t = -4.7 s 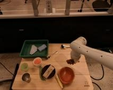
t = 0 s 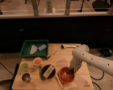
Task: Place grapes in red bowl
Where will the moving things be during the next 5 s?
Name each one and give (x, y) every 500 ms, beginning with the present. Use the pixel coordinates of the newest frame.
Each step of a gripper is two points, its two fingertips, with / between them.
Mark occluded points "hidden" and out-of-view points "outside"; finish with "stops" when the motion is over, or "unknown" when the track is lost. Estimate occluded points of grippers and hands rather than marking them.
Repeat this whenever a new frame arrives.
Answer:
robot's right gripper: (73, 72)/(72, 72) (73, 72)/(72, 72) (73, 73)/(71, 72) (73, 73)/(71, 72) (73, 73)/(71, 72) (73, 73)/(71, 72) (73, 73)/(72, 72) (73, 73)/(72, 72) (73, 73)/(72, 72) (74, 74)/(71, 72) (78, 76)/(67, 70)

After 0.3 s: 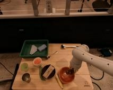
robot's right gripper: (73, 72)/(72, 72) (73, 72)/(72, 72) (73, 73)/(71, 72) (73, 73)/(71, 72) (73, 73)/(71, 72) (73, 73)/(71, 72) (73, 73)/(71, 72) (73, 73)/(72, 72) (73, 73)/(71, 72) (76, 75)/(68, 71) (79, 76)/(66, 69)

